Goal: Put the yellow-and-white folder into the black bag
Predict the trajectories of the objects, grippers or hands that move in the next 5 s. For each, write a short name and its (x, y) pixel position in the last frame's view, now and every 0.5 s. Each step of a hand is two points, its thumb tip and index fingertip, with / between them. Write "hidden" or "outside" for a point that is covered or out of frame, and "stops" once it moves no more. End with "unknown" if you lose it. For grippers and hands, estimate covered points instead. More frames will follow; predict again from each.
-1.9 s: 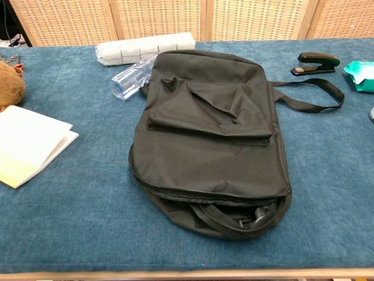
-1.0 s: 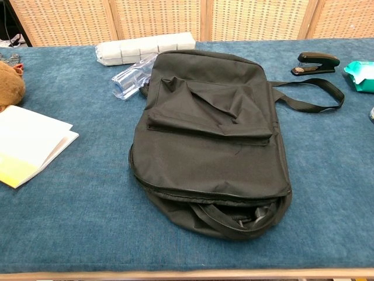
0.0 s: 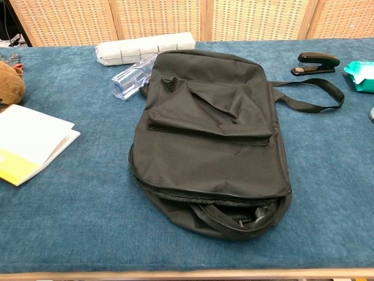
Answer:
yellow-and-white folder: (22, 142) (26, 139) (31, 131) (34, 126) (35, 114) (34, 88) (36, 50) (39, 27) (41, 28) (40, 29) (38, 33)
left robot hand: (0, 146)/(0, 121) (0, 143)/(4, 116) (0, 142)/(16, 128) (5, 139)/(13, 128) (3, 124)/(8, 112) (0, 92)/(1, 76) outside outside outside outside outside
right robot hand: outside outside outside outside outside (373, 158)/(344, 71) (348, 179)/(283, 92) (282, 194)/(223, 111) (241, 201)/(193, 121) (228, 207)/(186, 133) (245, 168)/(213, 142)

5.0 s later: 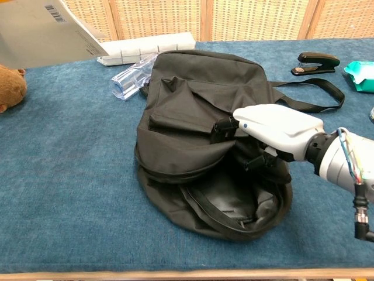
yellow-and-white folder: (38, 33) (38, 35) (41, 36) (74, 71) (154, 141) (217, 169) (240, 172) (228, 155) (218, 143) (214, 139) (214, 138)
black backpack: (213, 144) (220, 149) (221, 147) (223, 144) (223, 141) (224, 140) (226, 137) (227, 134) (227, 132) (227, 133) (226, 139)
left robot hand: outside outside outside (13, 67)/(25, 53) (76, 113)/(91, 101) (161, 138)/(171, 135) (205, 140)/(210, 142) (196, 132)/(199, 132) (191, 129)/(210, 120) (182, 128)/(227, 108) (90, 120)/(126, 62)
right robot hand: (245, 168)/(213, 142) (253, 138)/(243, 114) (256, 98)/(249, 79) (251, 67)/(245, 50) (245, 61)/(239, 44) (252, 59)/(245, 41) (266, 55)/(258, 37) (276, 57)/(267, 38) (280, 58)/(271, 40) (282, 59)/(272, 40) (290, 64)/(270, 46)

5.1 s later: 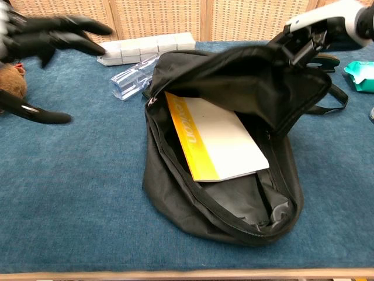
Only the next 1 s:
black backpack: (226, 140) (221, 147) (220, 148)
right robot hand: (292, 66)/(270, 47) (266, 123)/(232, 68) (324, 115)/(279, 41)

